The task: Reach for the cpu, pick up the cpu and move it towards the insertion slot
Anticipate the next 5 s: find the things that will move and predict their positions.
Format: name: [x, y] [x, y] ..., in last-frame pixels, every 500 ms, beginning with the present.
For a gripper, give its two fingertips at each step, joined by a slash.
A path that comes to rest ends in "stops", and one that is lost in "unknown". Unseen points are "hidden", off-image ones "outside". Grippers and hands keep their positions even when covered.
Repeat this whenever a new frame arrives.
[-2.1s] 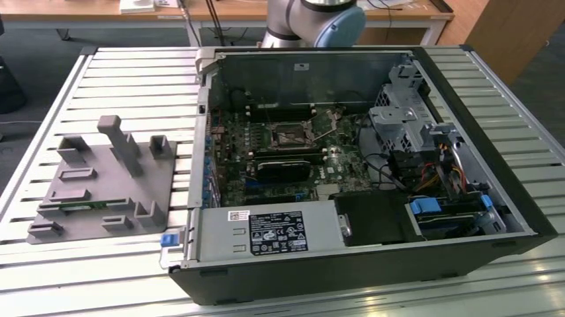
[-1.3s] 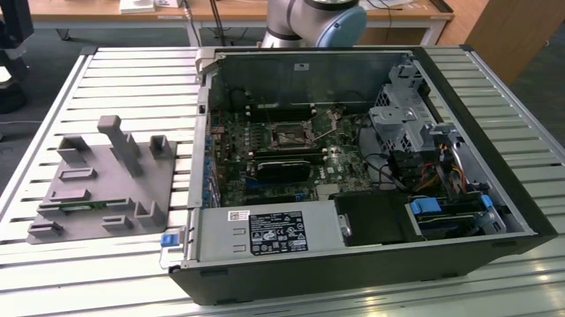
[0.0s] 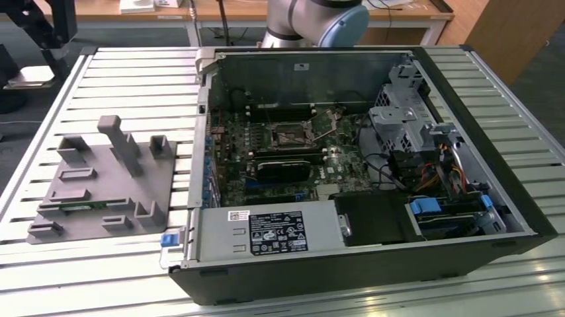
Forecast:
square silver CPU: [31, 77] [40, 77] [49, 77] [58, 77] [66, 77] [79, 75] [92, 72] [106, 70] [120, 66] [136, 61] [155, 59]
black two-finger gripper: [11, 77]/[61, 75] [19, 77]/[70, 75] [28, 77]/[79, 75] [37, 77]/[87, 75] [46, 77]/[95, 75] [59, 75]/[106, 73] [72, 73]/[119, 72] [86, 72]/[132, 70] [99, 66]/[144, 65] [115, 62]/[159, 60] [135, 60]/[177, 58]

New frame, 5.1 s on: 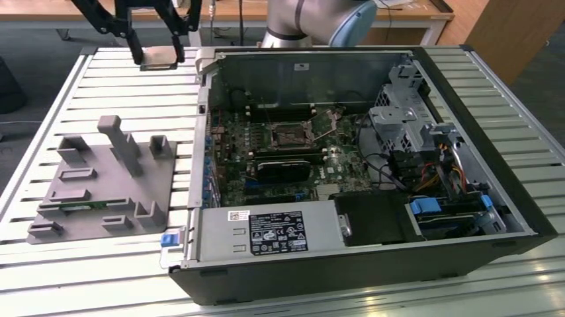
square silver CPU: [159, 58] [171, 56] [183, 54] [196, 53] [209, 51] [224, 50] [235, 49] [248, 48] [260, 47] [273, 46] [284, 46]
black two-finger gripper: [139, 60]/[181, 58] [151, 58]/[193, 57] [164, 57]/[204, 55] [177, 55]/[216, 53] [191, 54]/[229, 52] [206, 53]/[243, 51] [218, 52]/[255, 50] [230, 51]/[266, 49] [244, 50]/[278, 48] [256, 50]/[290, 48] [268, 49]/[302, 48]

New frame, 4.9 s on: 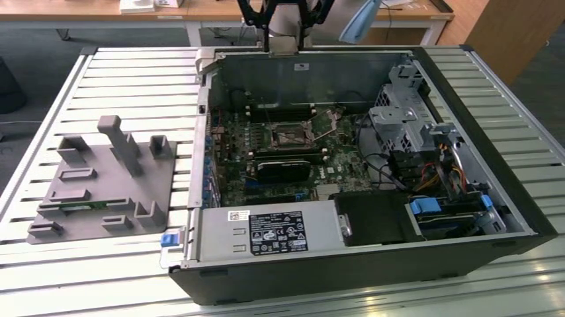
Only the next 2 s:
square silver CPU: [282, 46] [291, 46] [299, 45] [307, 45] [313, 45]
black two-finger gripper: [267, 49]/[300, 48] [275, 49]/[308, 48] [282, 49]/[316, 48] [290, 49]/[324, 48] [297, 48]/[330, 48]

